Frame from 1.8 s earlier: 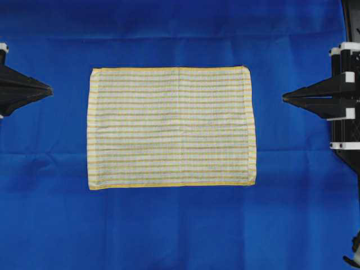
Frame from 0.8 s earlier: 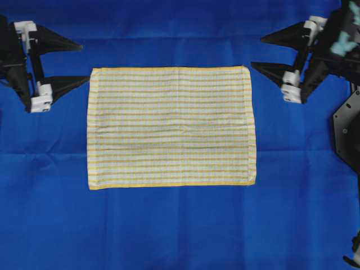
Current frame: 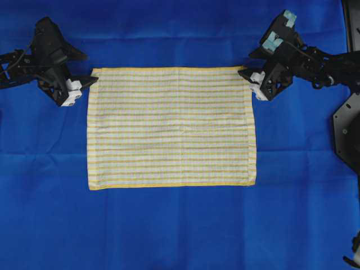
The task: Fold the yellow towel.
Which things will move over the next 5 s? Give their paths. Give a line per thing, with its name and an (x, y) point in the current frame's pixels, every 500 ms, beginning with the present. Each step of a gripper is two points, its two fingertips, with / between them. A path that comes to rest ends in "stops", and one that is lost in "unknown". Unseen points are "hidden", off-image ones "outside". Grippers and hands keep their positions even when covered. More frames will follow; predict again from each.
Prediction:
yellow striped towel: (172, 127) (173, 122) (173, 120) (172, 124) (172, 128) (172, 135) (172, 142) (172, 146) stops
robot's left gripper: (85, 57)/(97, 81) (96, 66)/(99, 70) (93, 68)/(95, 70) (87, 60)/(89, 63) (88, 64)/(90, 67) (85, 101)/(85, 105) (81, 138)/(80, 142) (88, 149)/(88, 152) (91, 141)/(89, 162) (88, 108)/(90, 137) (89, 100)/(92, 128)
robot's right gripper: (238, 72)/(254, 54) (244, 66)/(248, 62) (244, 62)/(247, 58) (248, 57)/(251, 53) (248, 58)/(251, 54) (251, 98)/(253, 94) (253, 138)/(254, 132) (253, 151)/(253, 145) (249, 164)/(252, 142) (244, 142)/(252, 116) (244, 122)/(255, 98)

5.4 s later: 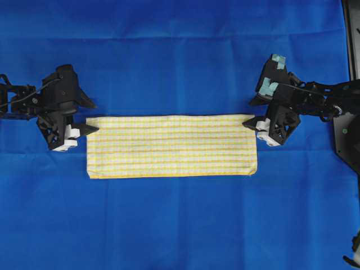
yellow striped towel: (172, 146) (171, 143) (172, 133) (173, 120) (173, 106) (179, 94) (188, 79) (201, 82) (208, 84) (217, 86) (211, 90)
robot's left gripper: (93, 106)/(96, 131) (92, 119)/(92, 123) (96, 116)/(96, 120) (93, 102)/(94, 107) (95, 109)/(95, 114) (130, 140)/(129, 145) (182, 150)/(181, 155) (218, 159)/(218, 164) (219, 159)/(219, 165) (230, 164)/(229, 169) (220, 166)/(219, 171)
robot's right gripper: (243, 125)/(255, 102) (248, 116)/(250, 112) (245, 111)/(247, 107) (254, 108)/(255, 103) (246, 87)/(248, 82) (218, 23)/(221, 19) outside outside outside outside (201, 2)/outside

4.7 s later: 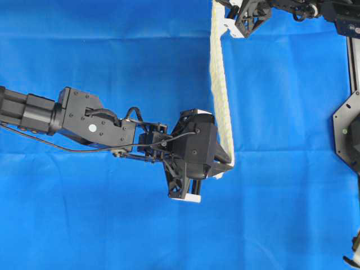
yellow striped towel: (220, 87) (205, 92) (185, 98) (179, 100) (172, 102) (168, 103) (168, 103) (168, 103) (168, 103) (169, 101) (169, 97)
robot's left gripper: (232, 165)/(232, 170) (207, 167)/(206, 172) (173, 171)/(172, 176) (173, 164)/(171, 180) (173, 134)/(172, 162) (140, 67)/(145, 96) (135, 56)/(142, 86) (144, 28)/(155, 57) (139, 11)/(154, 35) (146, 19)/(153, 30) (148, 23)/(150, 26)
robot's right gripper: outside (188, 3)/outside (170, 9)/(173, 5) (166, 15)/(171, 7) (159, 32)/(171, 7) (195, 51)/(207, 23) (212, 60)/(223, 31) (196, 39)/(212, 14) (188, 36)/(205, 14) (191, 27)/(196, 22) (192, 26)/(195, 22)

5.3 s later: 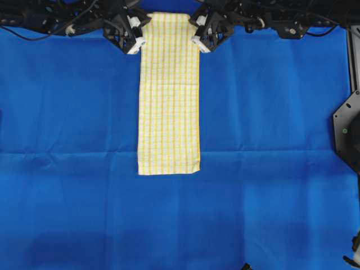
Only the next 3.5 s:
yellow striped towel: (169, 94) (169, 96) (169, 113) (169, 125) (169, 130) stops
robot's left gripper: (148, 17)/(150, 20) (147, 20)/(149, 24) (142, 62)/(144, 66) (148, 117)/(148, 122) (145, 138)/(146, 143) (145, 142)/(145, 153) (142, 137)/(142, 159) (116, 119)/(115, 143)
robot's right gripper: (191, 19)/(194, 15) (191, 18)/(194, 14) (191, 68)/(194, 63) (193, 117)/(194, 111) (192, 140)/(193, 134) (189, 149)/(190, 144) (181, 161)/(188, 132) (207, 153)/(210, 120)

